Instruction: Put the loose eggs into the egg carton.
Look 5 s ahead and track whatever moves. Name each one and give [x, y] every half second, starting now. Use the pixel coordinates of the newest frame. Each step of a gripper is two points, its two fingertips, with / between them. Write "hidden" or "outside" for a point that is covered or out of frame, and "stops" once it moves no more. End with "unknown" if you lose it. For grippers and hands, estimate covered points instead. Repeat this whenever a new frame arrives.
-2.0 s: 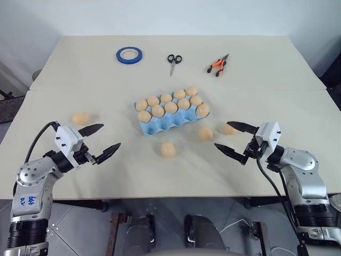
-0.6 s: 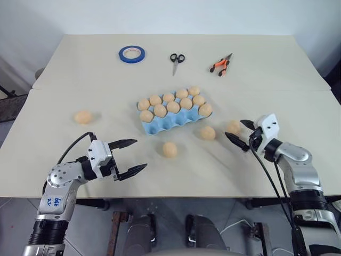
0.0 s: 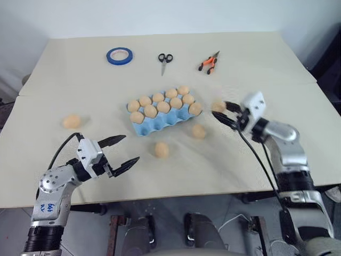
brown egg: [218, 107] [186, 106] [192, 113] [187, 113] [187, 113] [187, 113] [185, 113] [184, 113] [186, 113] [187, 113] [192, 113]
brown egg: [199, 132] [202, 132] [208, 134] [203, 132] [204, 132] [197, 127] [182, 108] [171, 118] [174, 118] [174, 118] [179, 118]
brown egg: [162, 150] [165, 150] [170, 150] [166, 150] [166, 150] [166, 150] [164, 150] [163, 150] [166, 149] [166, 150] [184, 143]
brown egg: [72, 122] [76, 121] [83, 118] [77, 120] [77, 120] [77, 120] [74, 121] [73, 121] [76, 121] [77, 119] [83, 117]
left gripper: [126, 136]/[140, 157] [124, 139]/[139, 158] [127, 134]/[141, 155] [129, 134]/[141, 154] [131, 136]/[142, 157] [132, 139]/[144, 161] [131, 140]/[143, 160] [129, 140]/[142, 161] [119, 147]/[131, 166] [153, 143]/[163, 165] [174, 140]/[179, 152]
right gripper: [224, 102]/[212, 111] [191, 95]/[180, 110] [219, 123]/[208, 144] [247, 137]/[232, 156] [222, 127]/[210, 144] [201, 121]/[191, 130] [187, 100]/[175, 111] [187, 110]/[174, 128] [233, 143]/[224, 166] [234, 143]/[226, 167] [233, 141]/[223, 165]

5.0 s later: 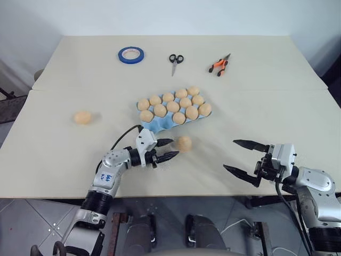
brown egg: [184, 143] [173, 135] [173, 135] [176, 137] [180, 141] [168, 120] [165, 122] [164, 122] stops
left gripper: [174, 140]/[179, 152] [175, 145]/[178, 151] [168, 139]/[180, 158] [175, 129]/[187, 146] [181, 127]/[191, 142] [172, 110]/[179, 120] [169, 103]/[182, 122] [117, 131]/[132, 150] [93, 129]/[111, 141] [84, 121]/[100, 127] [74, 113]/[90, 113]
right gripper: [233, 141]/[223, 165] [232, 142]/[222, 166] [230, 145]/[221, 168] [228, 144]/[219, 167] [227, 144]/[217, 167] [225, 144]/[215, 166] [223, 142]/[214, 165] [216, 137]/[208, 161] [215, 135]/[206, 159] stops

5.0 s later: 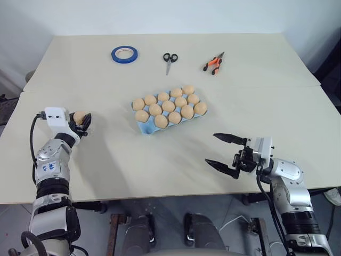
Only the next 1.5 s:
brown egg: [80, 118] [104, 121] [133, 125] [146, 127]
left gripper: [74, 113]/[90, 113] [96, 114]/[110, 121] [123, 116]/[135, 131] [127, 119]/[139, 138]

